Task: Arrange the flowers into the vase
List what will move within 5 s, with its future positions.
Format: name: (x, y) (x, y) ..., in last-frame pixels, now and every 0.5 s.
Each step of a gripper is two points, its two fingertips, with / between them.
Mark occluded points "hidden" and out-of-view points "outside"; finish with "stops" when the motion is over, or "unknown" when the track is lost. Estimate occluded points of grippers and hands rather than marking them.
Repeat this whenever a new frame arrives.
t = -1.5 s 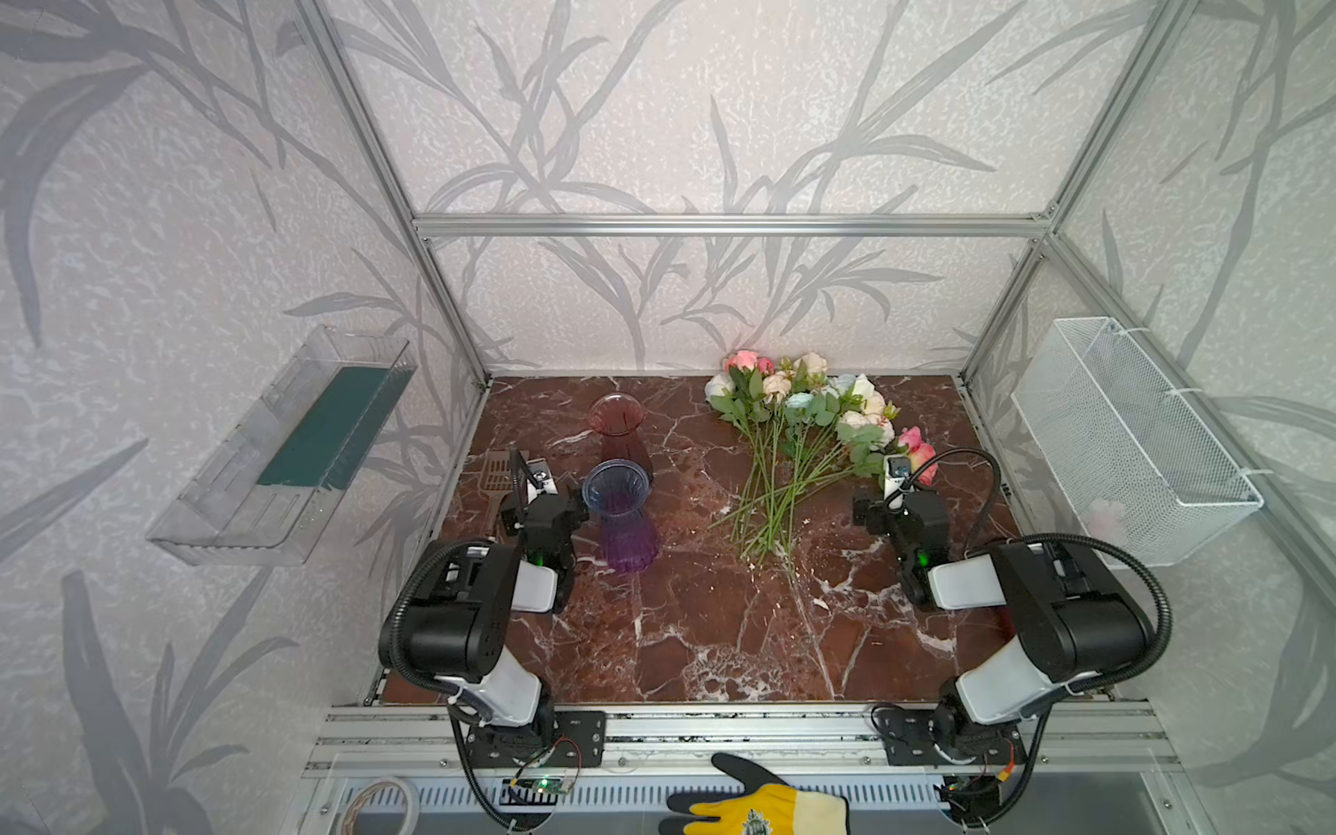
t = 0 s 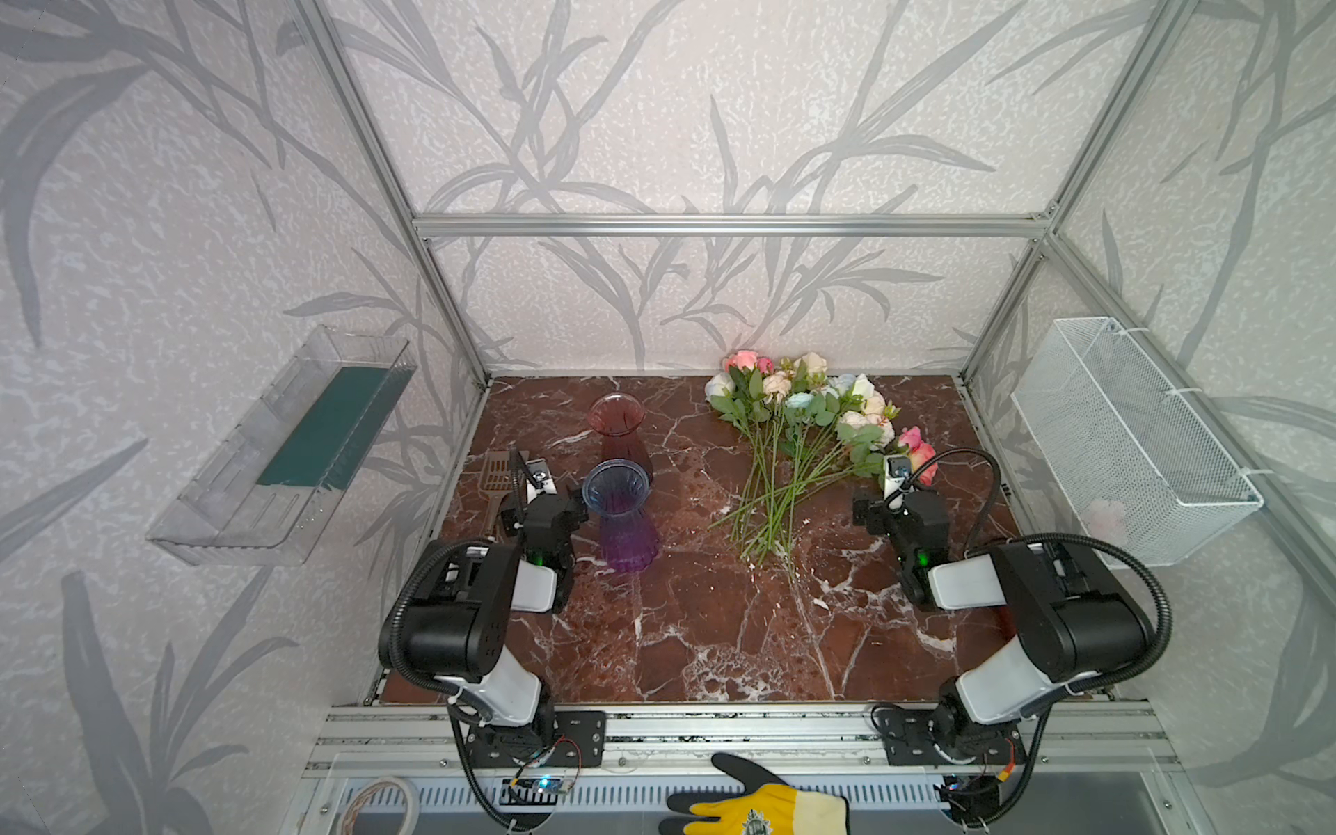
purple glass vase: (622, 516) (622, 516) (622, 516) (622, 516) (622, 516) (630, 514) (652, 510) (681, 511) stops
peach flower with bud: (779, 426) (779, 426) (779, 426) (779, 426) (779, 426) (779, 426) (779, 426) (779, 426) (779, 425) (783, 415) (792, 372)
left gripper: (516, 453)/(524, 453) (509, 474)/(526, 483) (503, 495)/(529, 514) (515, 511)/(543, 535) (554, 519)/(576, 543) (588, 520)/(603, 546) (613, 514)/(626, 543) (635, 512)/(649, 541) (628, 493)/(638, 521) (622, 435)/(630, 465) (655, 391)/(658, 419)
right gripper: (854, 501)/(856, 520) (861, 487)/(864, 506) (868, 472)/(872, 492) (867, 466)/(872, 487) (854, 474)/(859, 495) (832, 474)/(838, 495) (799, 462)/(805, 481) (769, 448)/(784, 459) (766, 450)/(781, 456) (777, 442)/(783, 447) (787, 411)/(792, 417)

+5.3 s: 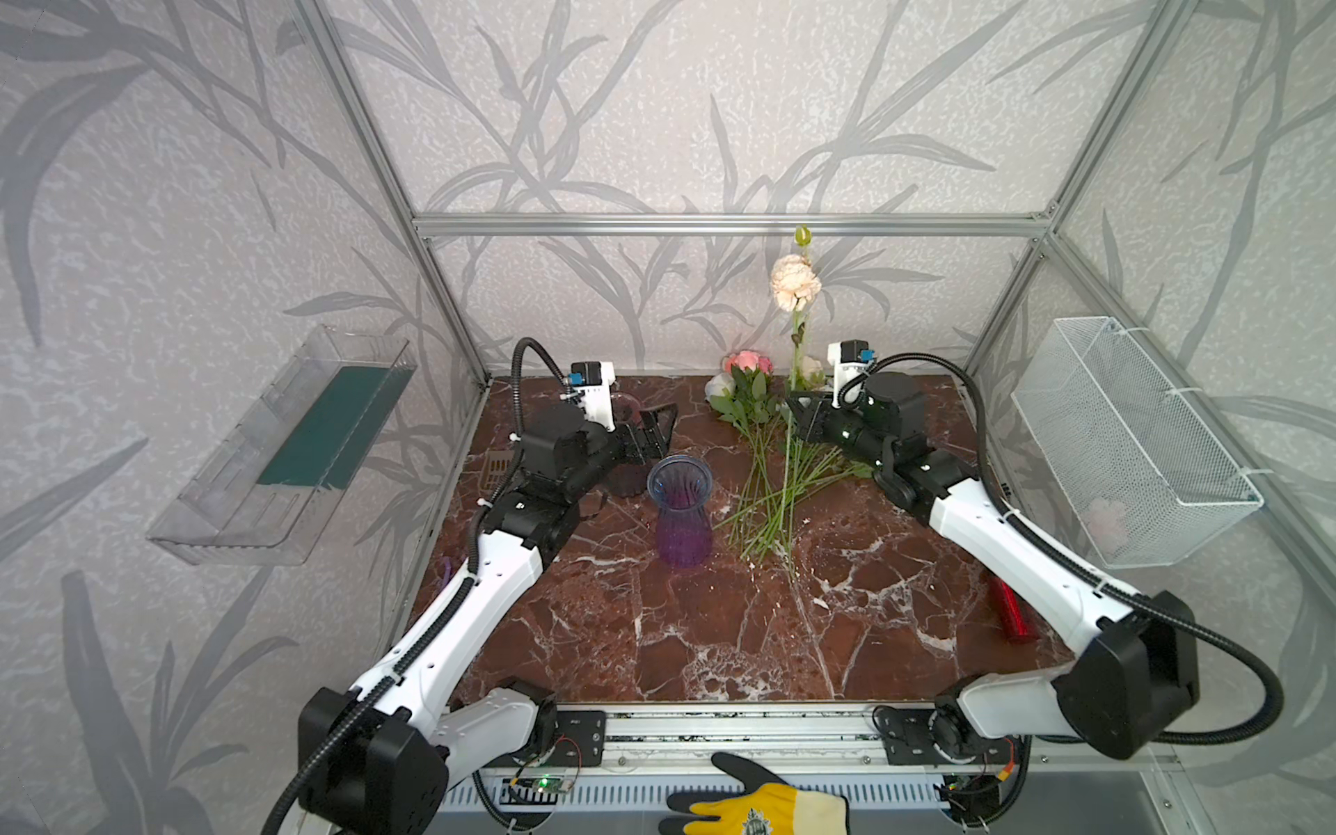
peach flower with bud: (793, 340) (762, 292) (725, 319) (687, 346) (659, 369) (665, 378) (671, 387) stops
left gripper: (672, 405)/(670, 434) (628, 401)/(635, 424) (622, 398)/(629, 422) (616, 395)/(624, 419) (614, 394)/(622, 418) (626, 400)/(634, 420) (638, 407)/(646, 422) (674, 425)/(690, 438) (694, 439)/(718, 448) stops
right gripper: (787, 399)/(793, 405) (751, 369)/(758, 374) (722, 397)/(729, 402) (693, 425)/(700, 430) (679, 447)/(685, 454) (721, 446)/(728, 458) (764, 445)/(771, 463) (782, 445)/(793, 460) (755, 436)/(771, 445) (749, 438)/(759, 443) (755, 425)/(763, 430)

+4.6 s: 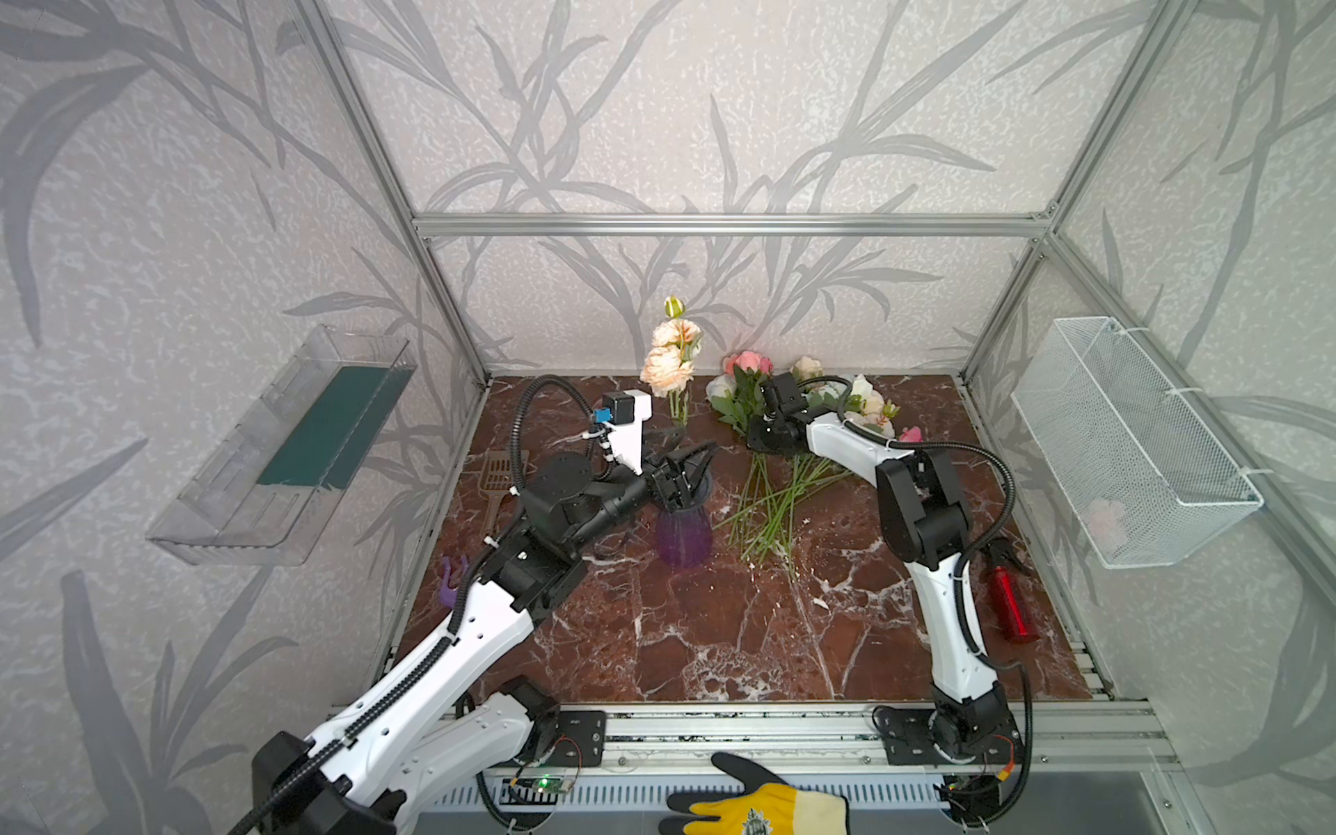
light pink rose: (754, 422) (757, 399) (761, 377) (764, 354) (766, 328) (768, 303) (742, 290) (708, 288) (681, 356) (683, 373) (688, 388)
left gripper: (689, 438)/(714, 445) (687, 439)/(712, 444) (686, 440)/(711, 443) (685, 441)/(710, 443) (687, 444)/(713, 447) (688, 448)/(715, 451) (653, 434)/(672, 437) (607, 411)/(616, 413) (610, 409)/(618, 411) stops
right gripper: (749, 438)/(758, 443) (756, 422)/(764, 427) (763, 406)/(770, 411) (768, 390)/(774, 396) (767, 378)/(773, 384) (766, 366)/(773, 372) (743, 353)/(749, 358) (712, 342)/(718, 347) (700, 407)/(707, 411) (706, 428)/(716, 428) (719, 441)/(736, 441)

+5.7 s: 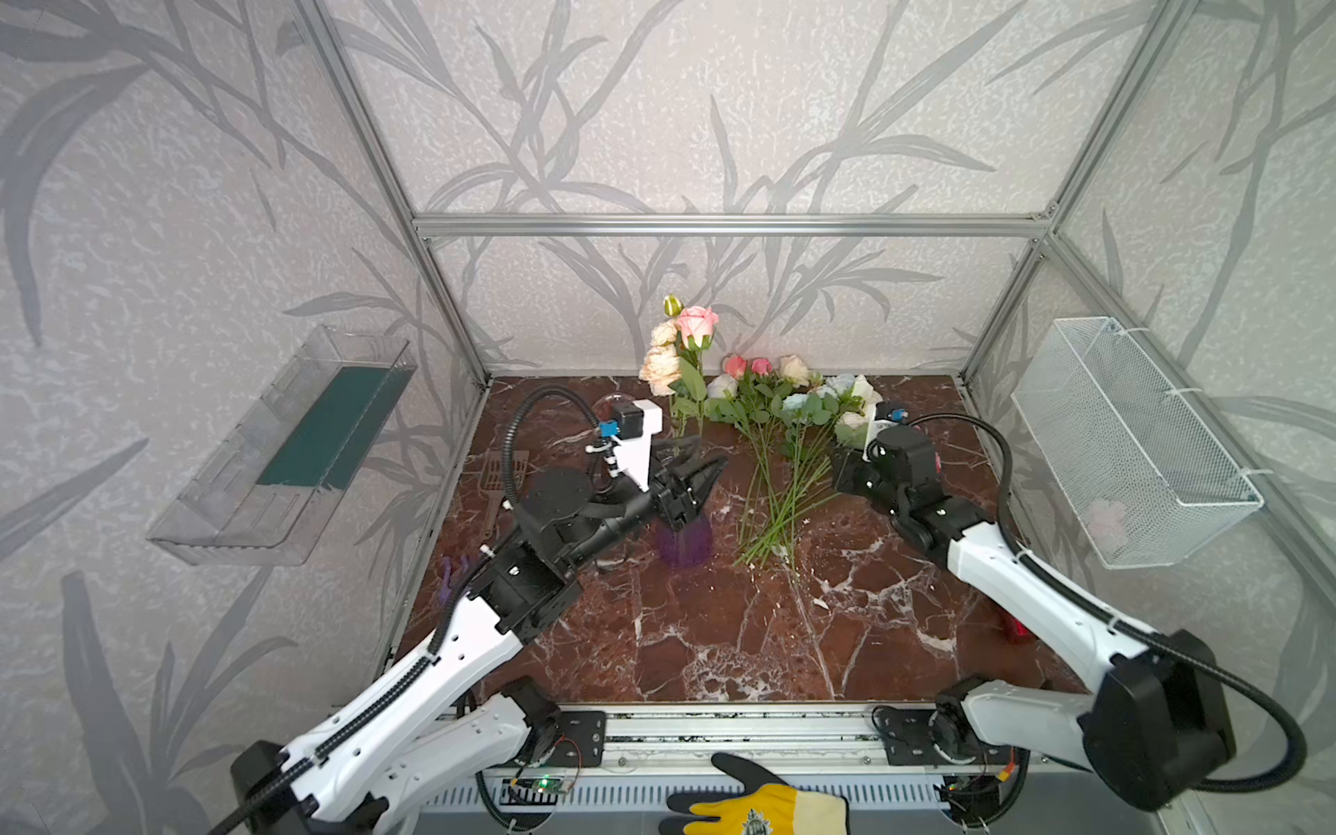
coral rose: (871, 482) (871, 482) (871, 482) (868, 476) (876, 469) (893, 463) (845, 436) (841, 424) (846, 417) (831, 415) (767, 354)
left gripper: (699, 440)/(729, 455) (768, 518)/(789, 530) (772, 520)/(795, 530) (772, 520)/(795, 530) (776, 524)/(799, 533) (783, 530)/(806, 536) (790, 534)/(808, 543) (784, 526)/(802, 535) (777, 517)/(795, 524) (783, 514)/(791, 522) (733, 468)/(740, 472)
right gripper: (835, 463)/(843, 482) (816, 457)/(829, 470) (839, 493)/(854, 507) (841, 492)/(850, 503) (848, 489)/(854, 496) (856, 482)/(862, 486) (802, 480)/(808, 483) (791, 474)/(797, 476) (790, 468)/(796, 470) (779, 472)/(787, 472) (782, 482)/(798, 470)

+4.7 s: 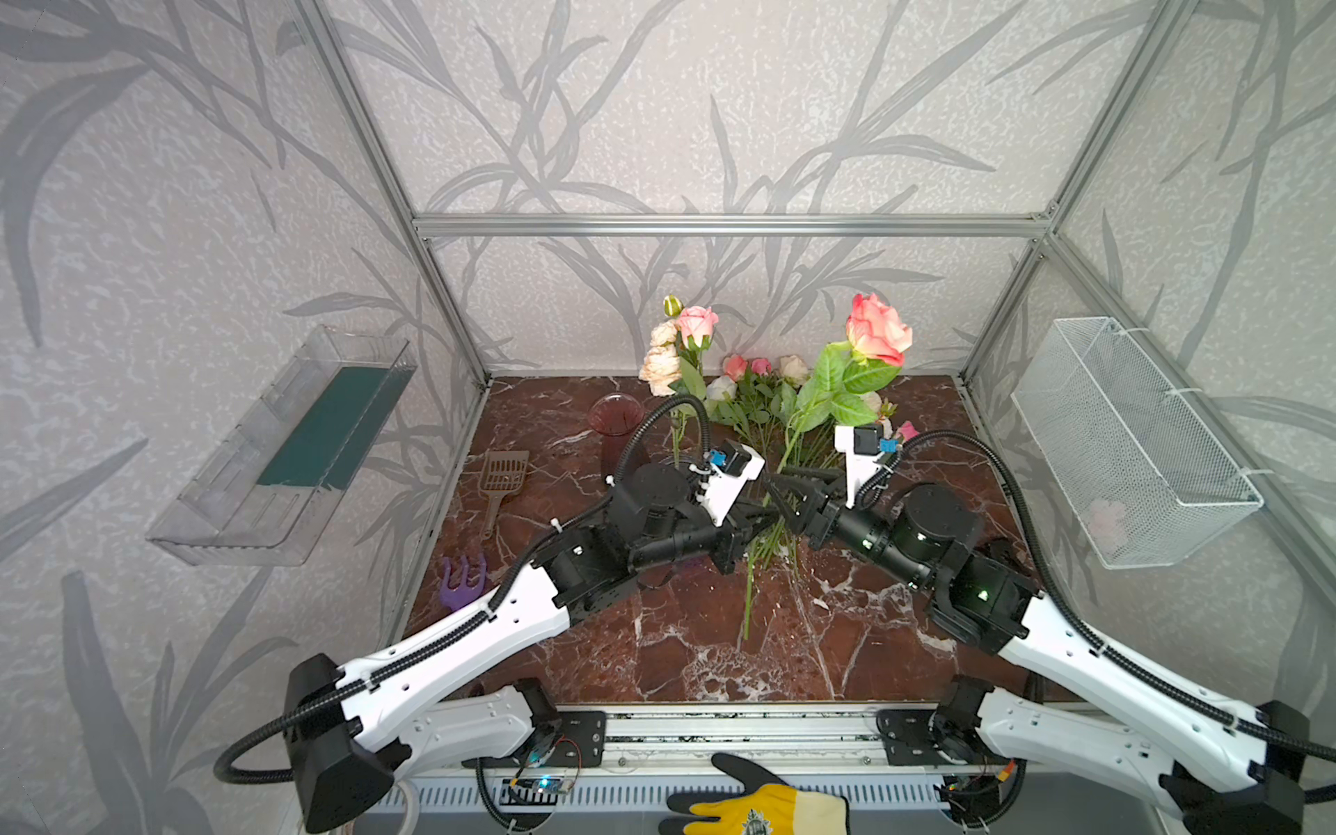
coral rose: (829, 407) (726, 319) (687, 304) (704, 353) (721, 386) stops
left gripper: (774, 509)/(781, 516) (705, 440)/(713, 443) (676, 416)/(685, 419) (684, 434)/(693, 436) (677, 445)/(691, 450) (644, 434)/(664, 435) (620, 426)/(638, 420) (621, 435)/(637, 428) (630, 439)/(645, 433) (635, 440)/(650, 434) (644, 444)/(660, 437)
right gripper: (768, 480)/(783, 470) (791, 483)/(808, 470) (802, 485)/(821, 471) (803, 486)/(822, 474) (803, 486)/(822, 477) (815, 483)/(832, 476) (812, 472)/(827, 471) (784, 463)/(799, 470) (785, 468)/(799, 474) (790, 467)/(798, 472) (801, 463)/(807, 469)

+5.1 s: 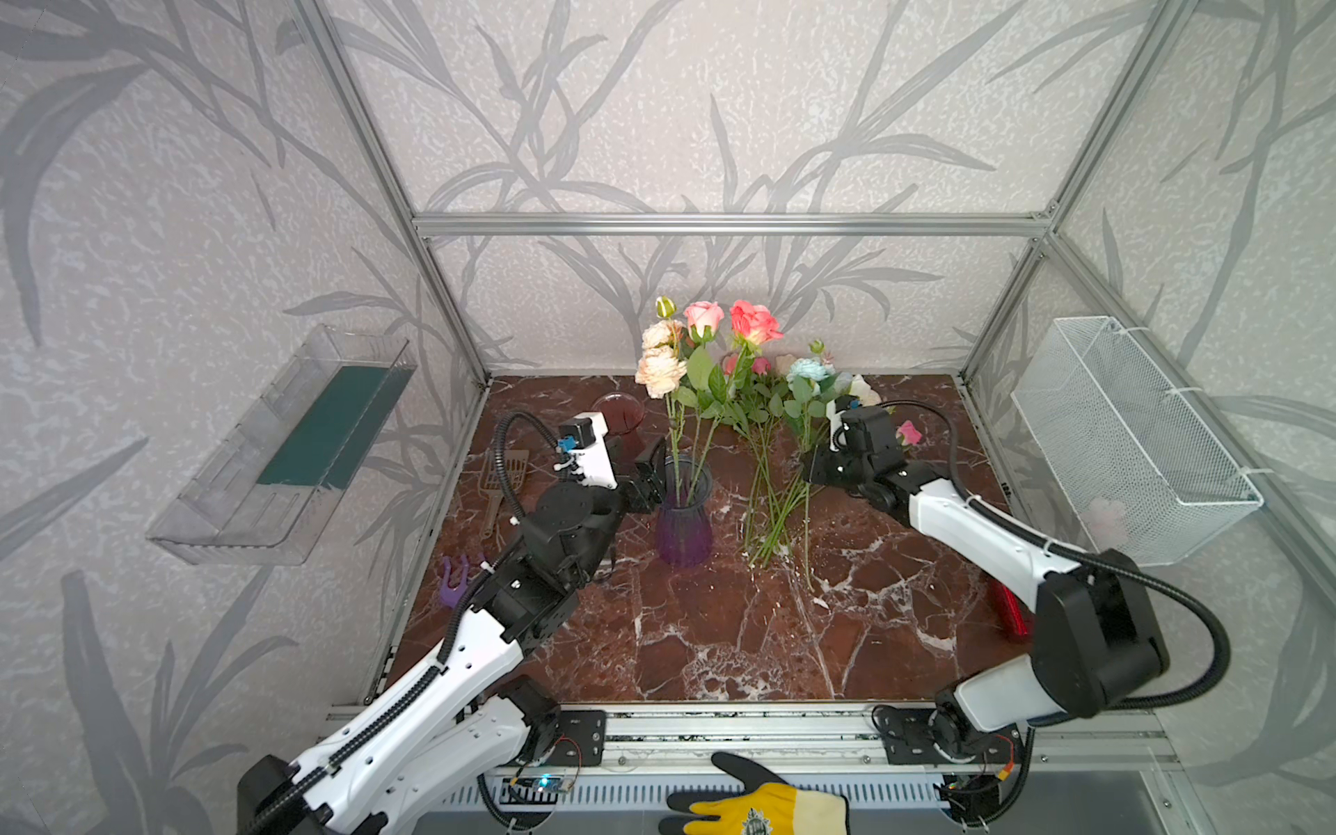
light blue flower: (808, 420) (845, 400) (848, 389) (809, 390) (776, 379) (696, 322) (655, 304) (661, 329) (685, 377) (695, 397) (695, 397)
left gripper: (649, 447)/(666, 438) (709, 465)/(733, 474) (771, 507)/(794, 518) (773, 507)/(789, 518) (762, 497)/(773, 504) (700, 443)/(709, 446) (659, 418)/(668, 420) (663, 441)/(671, 443) (660, 447)/(683, 445) (635, 444)/(663, 445) (599, 424)/(639, 430)
right gripper: (804, 466)/(810, 472) (825, 457)/(831, 460) (821, 456)/(827, 458) (791, 471)/(798, 470) (787, 477)/(804, 467) (806, 478)/(831, 462) (819, 483)/(844, 466) stops

